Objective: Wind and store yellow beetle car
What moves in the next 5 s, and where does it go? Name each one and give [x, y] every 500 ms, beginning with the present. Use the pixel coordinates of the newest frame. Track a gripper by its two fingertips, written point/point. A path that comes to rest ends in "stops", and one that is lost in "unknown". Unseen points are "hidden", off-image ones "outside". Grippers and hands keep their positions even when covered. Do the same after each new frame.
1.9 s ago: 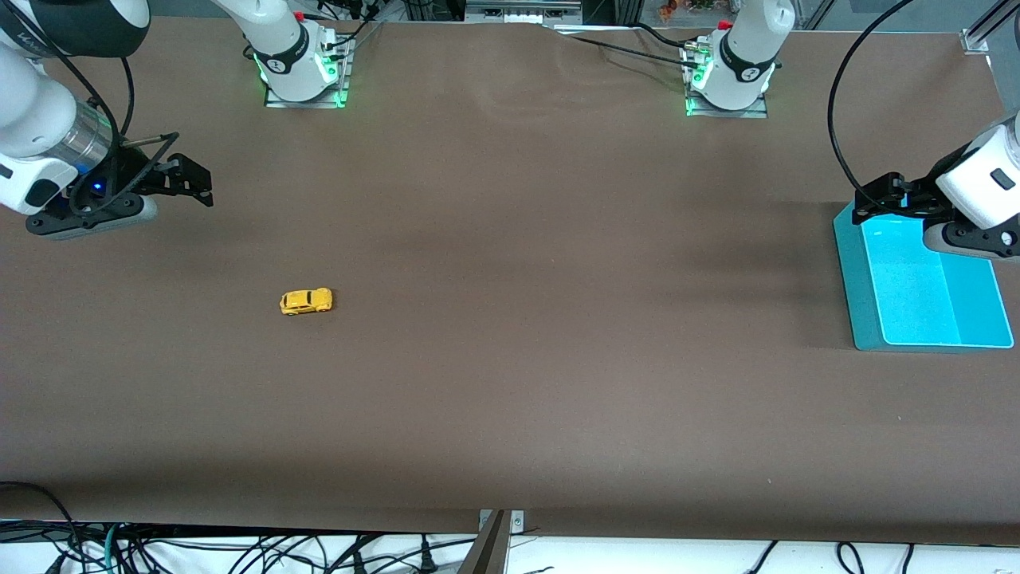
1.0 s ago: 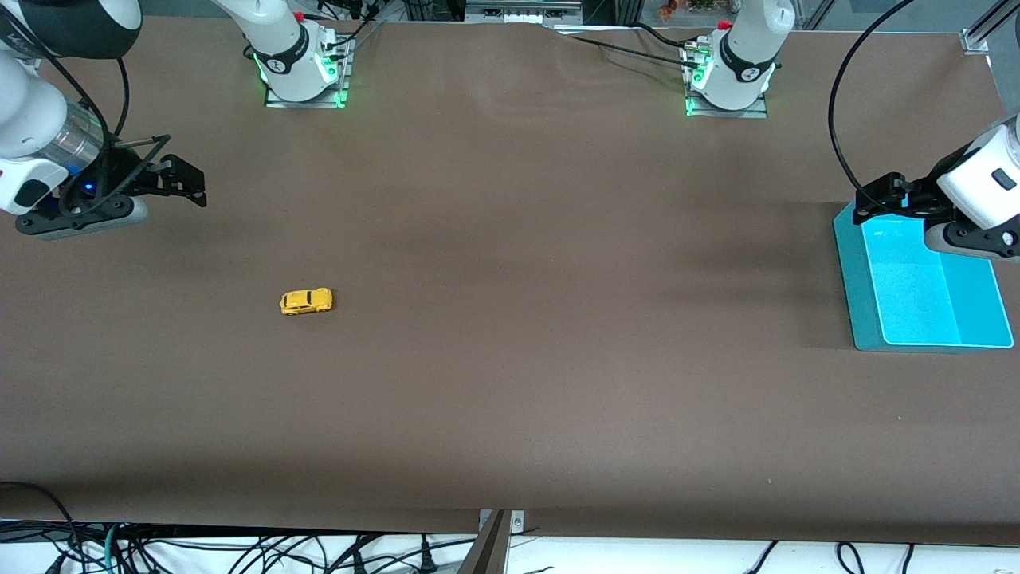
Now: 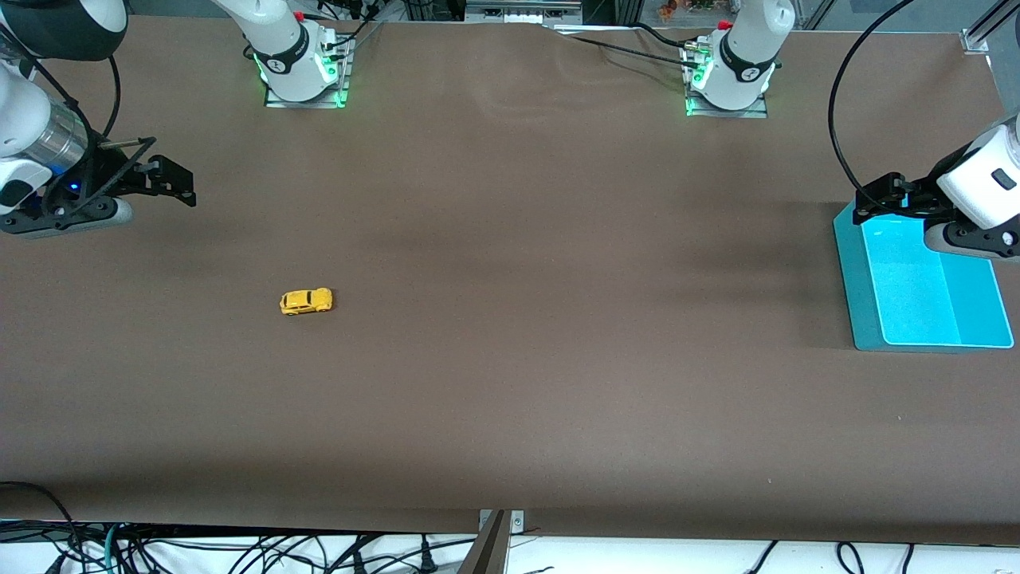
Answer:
yellow beetle toy car: [306, 301] [306, 301] [306, 301] [306, 301] [306, 301] [306, 301] [306, 301] [305, 300] [286, 301] [252, 301] [213, 296]
robot's right gripper: [131, 211]/[190, 201] [131, 210]/[190, 201] [156, 215]/[210, 203] [215, 252]/[256, 224] [273, 292]/[289, 250] [292, 314]/[296, 274] [299, 314]/[300, 283] [301, 310]/[302, 291] [280, 311]/[281, 293] [245, 312]/[245, 294] [202, 307]/[203, 289]

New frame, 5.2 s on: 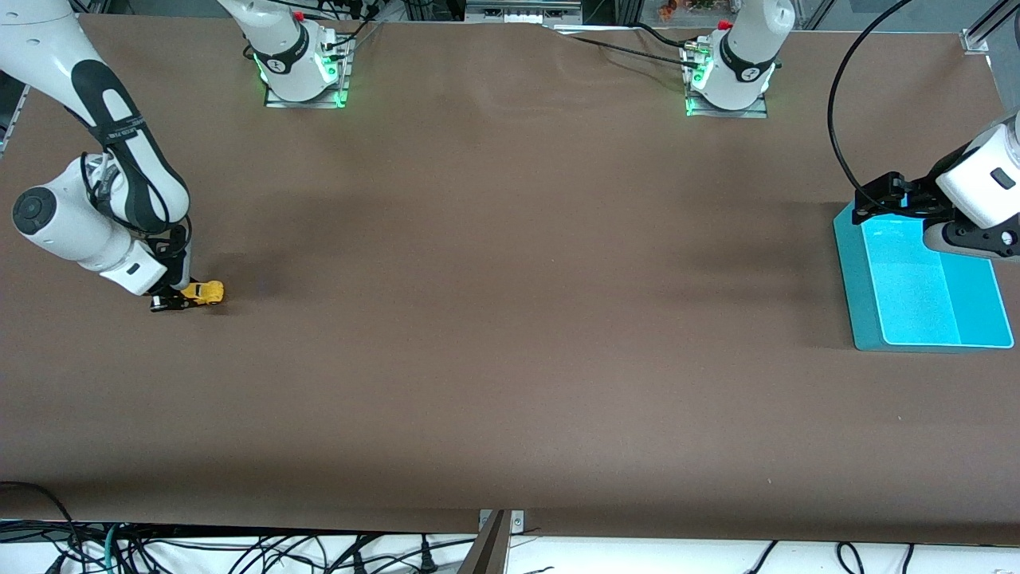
yellow beetle toy car: [199, 293] [201, 291] [295, 282] [473, 266] [669, 246] [783, 232] [811, 228] stops
robot's left gripper: [859, 215]/[923, 226] [859, 215]/[923, 226] [859, 215]/[923, 226] [859, 215]/[923, 226] [857, 216]/[920, 227] [847, 210]/[907, 229] [830, 203]/[873, 240] [805, 197]/[825, 242] [809, 188]/[822, 230] [817, 196]/[828, 235] [820, 204]/[830, 241]
robot's right gripper: [192, 304]/[193, 286] [193, 304]/[194, 284] [207, 314]/[206, 276] [197, 324]/[198, 284] [153, 315]/[166, 269] [105, 271]/[143, 225] [94, 243]/[152, 211] [95, 205]/[156, 195] [93, 171]/[157, 168] [84, 174]/[147, 172] [66, 169]/[132, 167]

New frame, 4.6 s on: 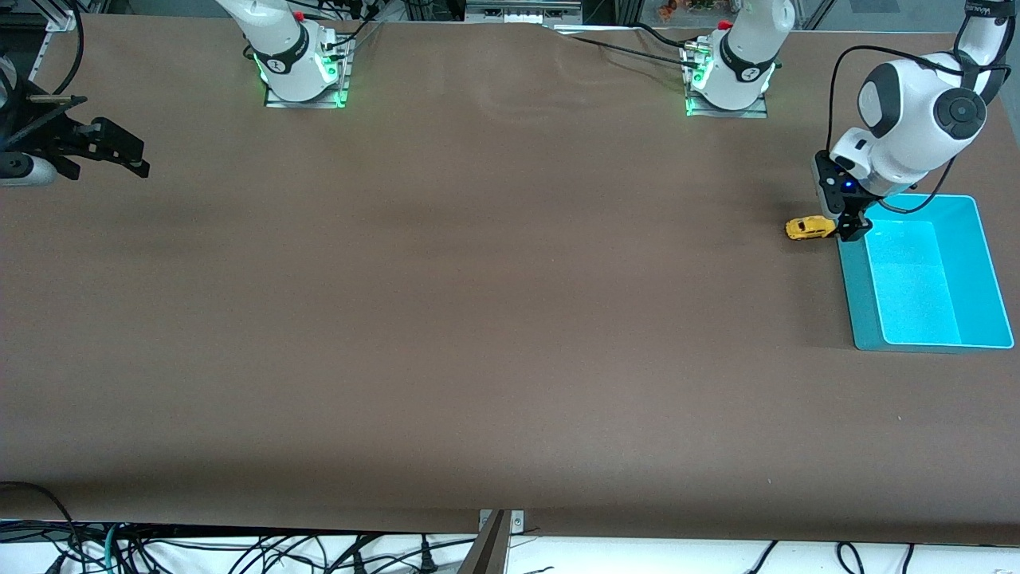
yellow beetle toy car: [811, 228] [811, 228] [811, 228] [811, 228] [812, 232] [815, 233] [837, 238] [903, 258] [915, 273] [903, 274] [892, 273]
robot's left gripper: [820, 197]/[830, 235] [818, 205]/[828, 243] [811, 211]/[821, 247] [807, 212]/[818, 247] [809, 224]/[814, 241] [801, 217]/[806, 235] [837, 224]/[840, 247] [911, 247]/[911, 270] [918, 266]/[918, 287] [901, 267]/[901, 287] [887, 265]/[887, 285]

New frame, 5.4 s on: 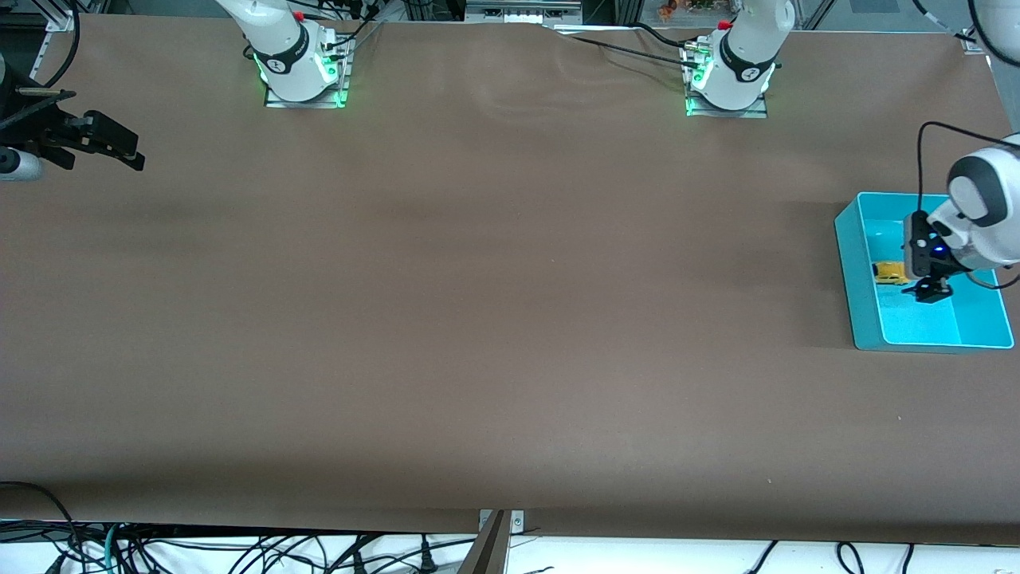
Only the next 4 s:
robot's left gripper: [902, 252]/[903, 292] [913, 223]/[921, 270] [851, 215]/[871, 262] [824, 210]/[861, 251] [824, 204]/[875, 226] [817, 194]/[872, 198] [841, 195]/[905, 199] [853, 192]/[918, 196] [856, 194]/[921, 197]
robot's right gripper: [75, 163]/[139, 164] [106, 159]/[168, 165] [103, 159]/[165, 163] [99, 162]/[160, 161] [93, 162]/[154, 161] stops

